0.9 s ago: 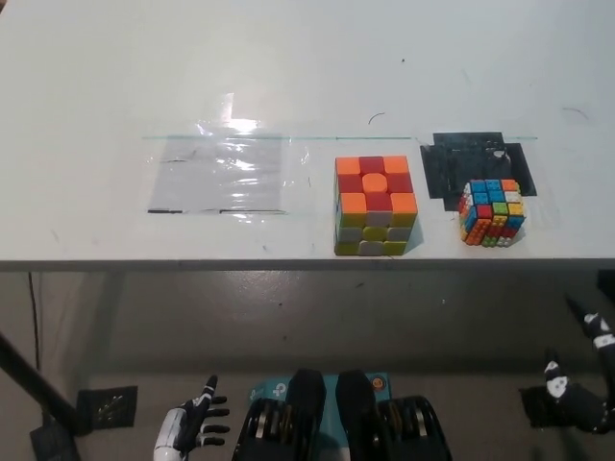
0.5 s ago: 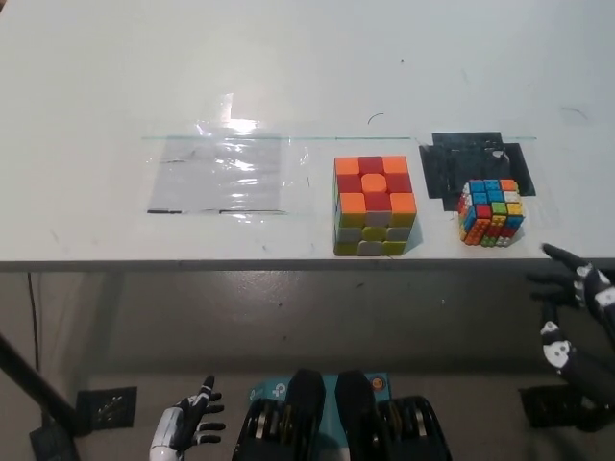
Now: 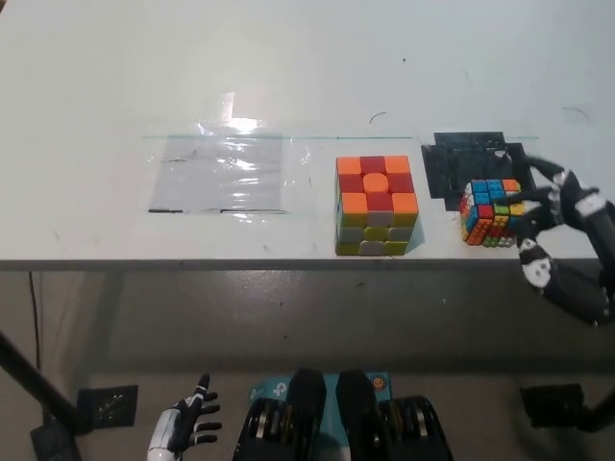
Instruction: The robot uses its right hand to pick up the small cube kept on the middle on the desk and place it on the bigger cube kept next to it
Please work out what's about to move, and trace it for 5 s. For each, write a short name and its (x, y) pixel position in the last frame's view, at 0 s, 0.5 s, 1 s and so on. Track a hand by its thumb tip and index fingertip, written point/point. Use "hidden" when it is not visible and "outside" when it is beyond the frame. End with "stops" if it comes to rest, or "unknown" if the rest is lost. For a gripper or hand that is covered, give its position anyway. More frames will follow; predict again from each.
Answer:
small Rubik's cube: (492, 212) (492, 212) (492, 207) (484, 202) (474, 196) (462, 200) (449, 203) (451, 204) (456, 199) (459, 155) (434, 125)
left robot hand: (206, 376)/(217, 395) (207, 375)/(217, 395) (204, 375)/(216, 395) (201, 374)/(215, 396) (195, 371)/(210, 393) (194, 361)/(211, 386) (195, 355)/(210, 380) (194, 354)/(209, 378) (191, 353)/(209, 379) (192, 359)/(209, 385) (189, 362)/(204, 385)
right robot hand: (520, 224)/(524, 159) (486, 219)/(481, 128) (479, 228)/(484, 152) (471, 231)/(476, 166) (462, 221)/(466, 161) (443, 216)/(457, 166) (430, 217)/(437, 169) (431, 216)/(440, 171) (438, 209)/(446, 166) (443, 171)/(441, 117) (418, 145)/(412, 83)

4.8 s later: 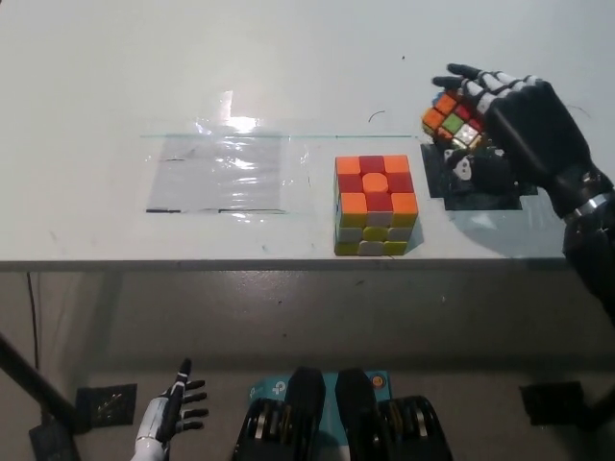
small Rubik's cube: (455, 122) (394, 130) (380, 154) (380, 165) (374, 170) (364, 174) (362, 178) (361, 158) stops
left robot hand: (187, 360)/(204, 383) (192, 367)/(205, 390) (190, 365)/(205, 391) (189, 364)/(205, 391) (187, 364)/(205, 390) (188, 364)/(205, 390) (190, 365)/(206, 392) (189, 366)/(204, 390) (189, 368)/(205, 394) (189, 372)/(205, 398) (188, 373)/(204, 400)
right robot hand: (438, 143)/(433, 81) (377, 149)/(370, 87) (363, 171)/(356, 113) (361, 181)/(357, 126) (354, 187)/(353, 123) (348, 203)/(346, 119) (356, 221)/(345, 125) (359, 199)/(344, 103) (387, 217)/(378, 116) (452, 273)/(460, 178) (511, 345)/(532, 274)

